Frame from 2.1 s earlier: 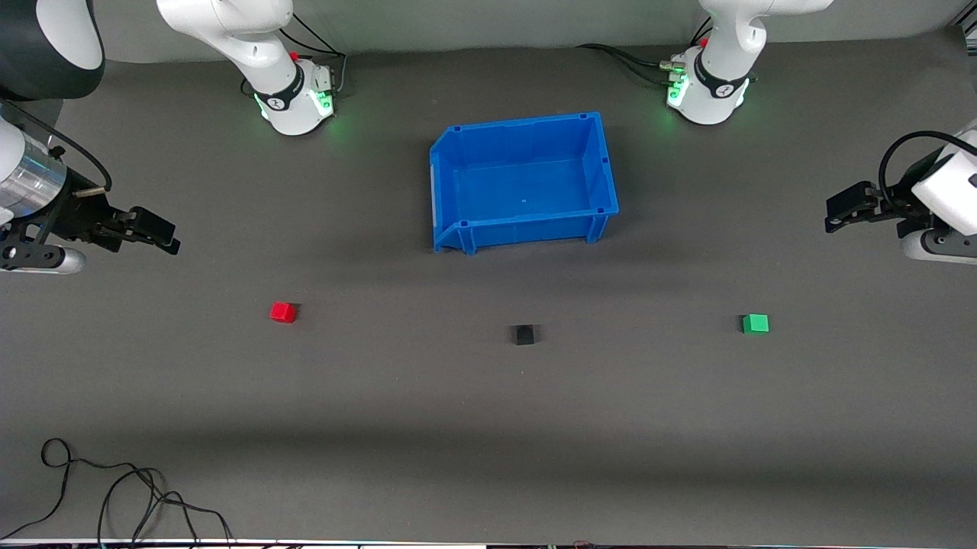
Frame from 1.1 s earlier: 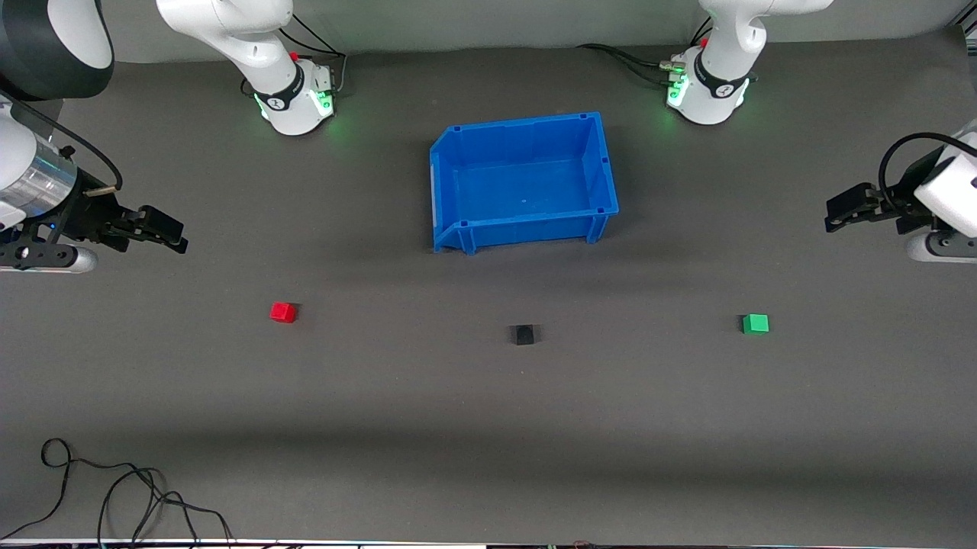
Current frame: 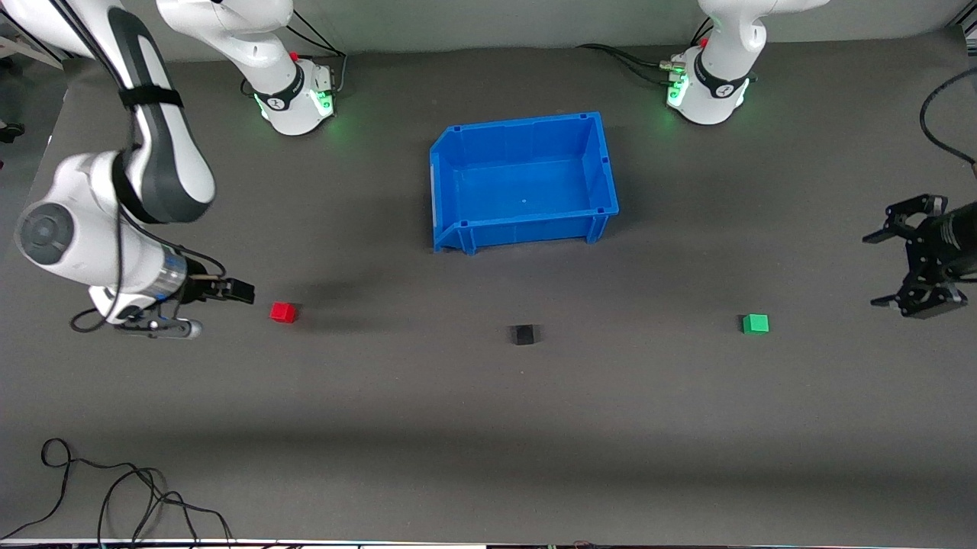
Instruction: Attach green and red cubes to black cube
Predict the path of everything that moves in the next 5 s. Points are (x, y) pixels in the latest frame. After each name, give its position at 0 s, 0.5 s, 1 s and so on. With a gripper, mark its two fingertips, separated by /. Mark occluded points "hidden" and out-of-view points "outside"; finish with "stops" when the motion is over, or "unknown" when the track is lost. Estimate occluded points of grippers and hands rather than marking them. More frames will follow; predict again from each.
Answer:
red cube: (282, 313) (282, 313) (282, 313) (282, 313) (282, 313) (283, 313) (285, 313) (303, 316) (359, 324) (410, 328) (455, 331)
green cube: (756, 323) (756, 323) (756, 323) (756, 323) (756, 323) (756, 324) (757, 326) (757, 329) (731, 338) (678, 335) (634, 333)
robot's left gripper: (875, 300)/(868, 242) (846, 342)/(834, 290) (803, 358)/(791, 313) (779, 351)/(769, 310) (769, 342)/(760, 303) (757, 332)/(754, 316) (760, 336)/(757, 320) (762, 339)/(758, 324) (728, 348)/(725, 332) (665, 347)/(663, 331) (636, 344)/(634, 327)
robot's right gripper: (206, 296)/(250, 299) (238, 315)/(278, 317) (253, 323)/(290, 326) (264, 322)/(295, 326) (269, 322)/(295, 325) (273, 321)/(296, 324) (277, 322)/(292, 323) (292, 325)/(306, 330) (351, 328)/(361, 340) (403, 333)/(407, 349) (450, 324)/(452, 340)

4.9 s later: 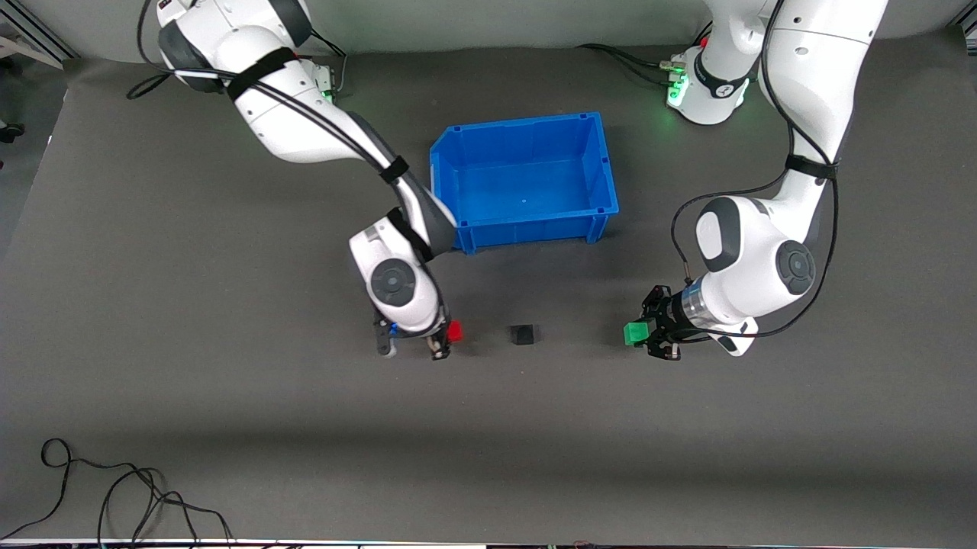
red cube: (452, 331) (469, 331) (486, 331) (501, 330) stops
green cube: (635, 332) (630, 333) (625, 334) (607, 335) (564, 333) (547, 331) (539, 328) stops
robot's left gripper: (638, 344)/(635, 327) (635, 344)/(632, 327) (636, 344)/(633, 328) (610, 346)/(607, 330) (565, 344)/(563, 328) (546, 341)/(545, 326) (539, 337)/(538, 322) (545, 351)/(540, 316) (616, 375)/(614, 332) (737, 354)/(755, 313) (815, 307)/(858, 290)
robot's right gripper: (443, 327)/(445, 344) (473, 318)/(474, 334) (490, 322)/(490, 338) (494, 324)/(494, 341) (495, 323)/(495, 340) (497, 326)/(497, 342) (497, 326)/(497, 342) (498, 326)/(497, 342) (500, 324)/(500, 358) (484, 314)/(493, 355) (374, 272)/(402, 316)

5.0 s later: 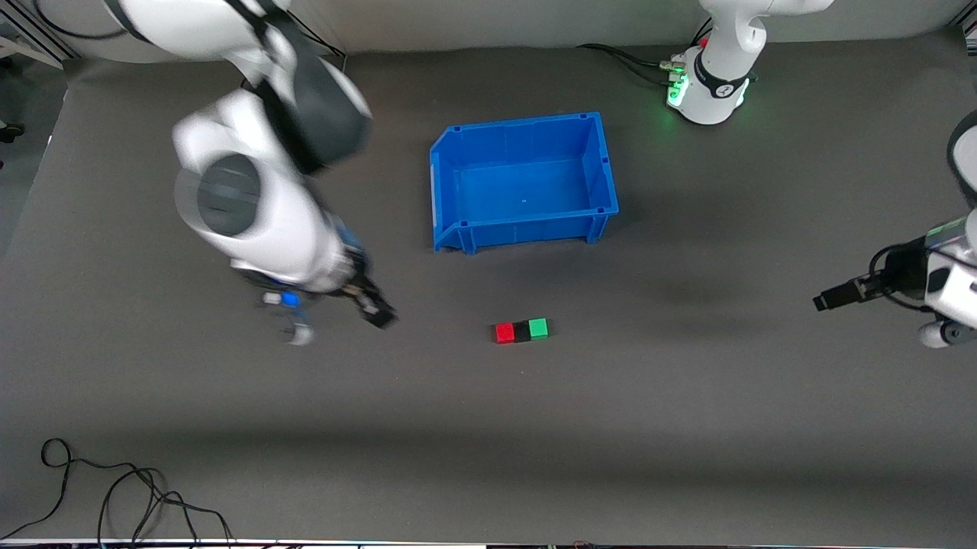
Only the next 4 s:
robot's left gripper: (818, 304)/(863, 290) (827, 258)/(883, 255) (819, 248)/(881, 247) (820, 243)/(883, 243) (823, 238)/(887, 239) (821, 228)/(885, 230) (824, 219)/(889, 221) stops
robot's right gripper: (358, 268)/(389, 311) (206, 220)/(256, 246) (143, 243)/(198, 249) (140, 249)/(194, 249) (135, 250)/(190, 251) (118, 253)/(172, 253) (122, 240)/(176, 238) (130, 241)/(183, 240) (130, 242)/(183, 240)

